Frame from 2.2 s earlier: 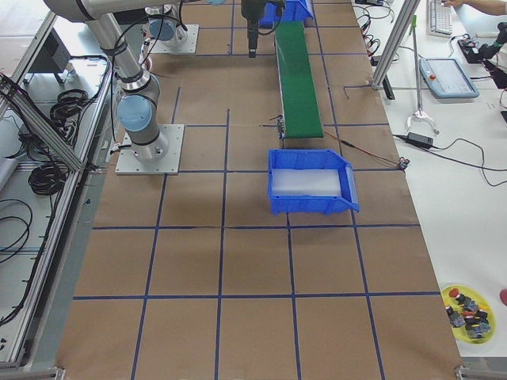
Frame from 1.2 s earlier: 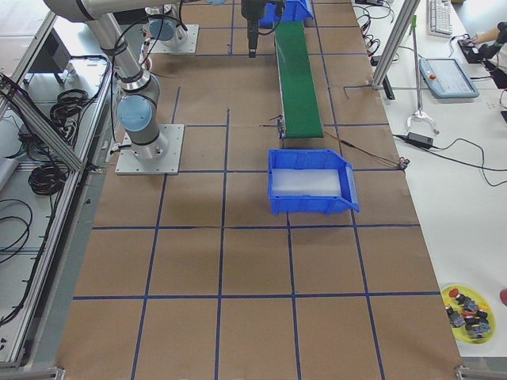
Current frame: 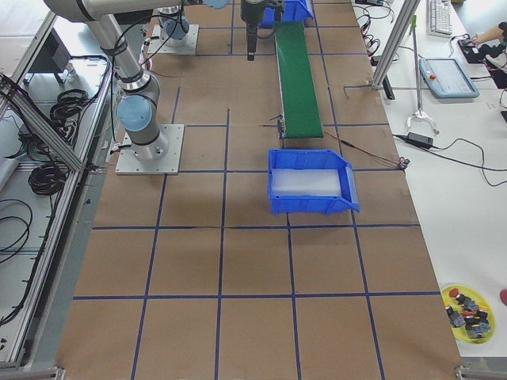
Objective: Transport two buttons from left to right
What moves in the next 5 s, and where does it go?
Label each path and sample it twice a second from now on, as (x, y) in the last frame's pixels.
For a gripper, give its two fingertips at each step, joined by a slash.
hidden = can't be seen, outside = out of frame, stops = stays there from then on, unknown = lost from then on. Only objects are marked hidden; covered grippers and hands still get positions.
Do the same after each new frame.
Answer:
robot's left gripper: outside outside outside outside (269, 1)/(268, 9) (269, 4)/(268, 13) (268, 7)/(267, 13) (269, 5)/(269, 9) outside outside (289, 2)/(289, 6)

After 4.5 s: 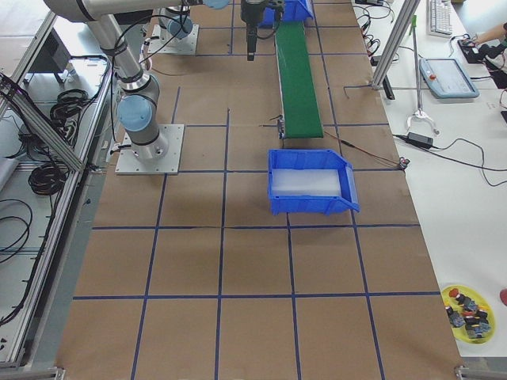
yellow-capped push button: hidden hidden (287, 25) (287, 27) (287, 29) (288, 32) (288, 35) (289, 38) (289, 41) (289, 44) (289, 47)
robot's left gripper: outside (289, 2)/(289, 6) (287, 22)/(288, 27) (287, 25)/(287, 31) (291, 13)/(293, 23) outside/(292, 2) outside outside outside outside/(283, 2) (282, 1)/(280, 9)

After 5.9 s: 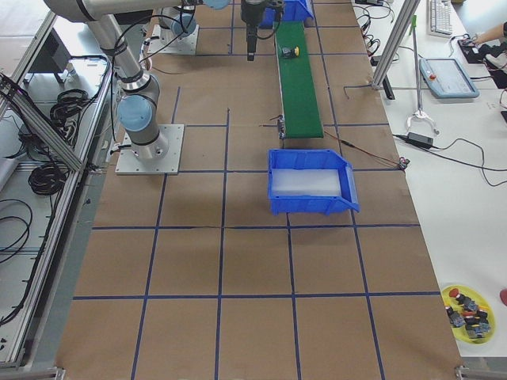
yellow-capped push button: (290, 52) (290, 56) (291, 58) (291, 61) (292, 63) (293, 67) (293, 72) (294, 75) (294, 78) (295, 82) (295, 84)
robot's left gripper: (282, 4)/(281, 11) (283, 6)/(282, 12) (285, 9)/(285, 12) (289, 1)/(289, 4) outside outside outside/(291, 2) (289, 15)/(290, 19) (289, 20)/(289, 23) stops

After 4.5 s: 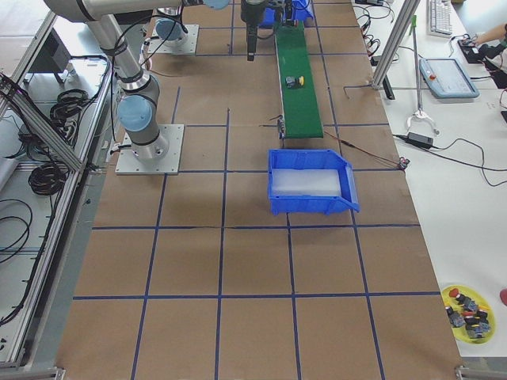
yellow-capped push button: (295, 82) (295, 84) (295, 88) (296, 92) (296, 96) (297, 99) (297, 102) (298, 107) (298, 109) (300, 105) (302, 103)
robot's left gripper: (288, 22)/(288, 26) (288, 22)/(289, 27) (288, 14)/(290, 23) (284, 5)/(285, 14) outside/(275, 3) outside stops
robot's right gripper: (251, 46)/(251, 60) (251, 46)/(251, 60) (251, 46)/(251, 60) (251, 47)/(251, 61) (272, 58)/(272, 72) (299, 70)/(301, 84) (304, 83)/(306, 97) (301, 95)/(302, 109) (298, 105)/(299, 116) (296, 106)/(296, 113) (303, 99)/(303, 106)

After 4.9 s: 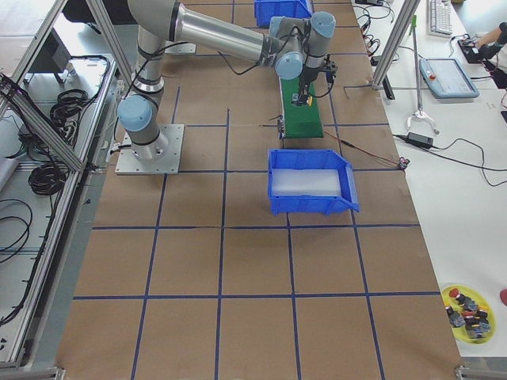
yellow-capped push button: (302, 100) (301, 125) (301, 149) (300, 172) (296, 177) (292, 182) (289, 185) stops
red-capped push button: hidden hidden hidden (294, 59) (295, 62) (295, 65) (295, 67) hidden hidden hidden (298, 81)
robot's right gripper: (301, 98)/(301, 105) (312, 121)/(314, 130) (307, 151)/(309, 161) (297, 169)/(298, 179) (289, 177)/(291, 186) (286, 181)/(288, 191) (287, 177)/(289, 192) (291, 169)/(294, 187) (300, 144)/(304, 165) (306, 108)/(307, 130) (307, 73)/(310, 91)

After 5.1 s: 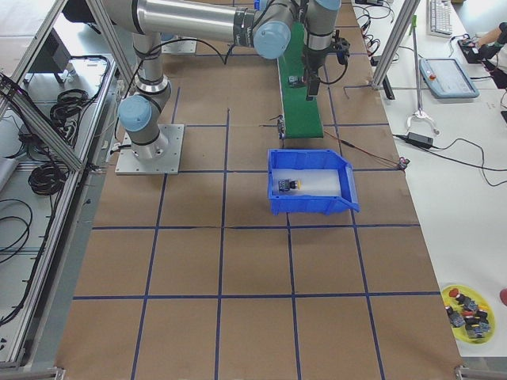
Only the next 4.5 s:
red-capped push button: (298, 81) (298, 84) (299, 87) (299, 91) (300, 96) (301, 101) (301, 104) (302, 108) (300, 110) (299, 111)
robot's right gripper: (308, 71)/(310, 88) (305, 65)/(307, 81) (306, 68)/(308, 84) (306, 71)/(308, 87) (306, 78)/(308, 94) (307, 87)/(309, 103) (308, 91)/(309, 107) (307, 98)/(309, 113) (303, 107)/(304, 118) (300, 109)/(301, 116)

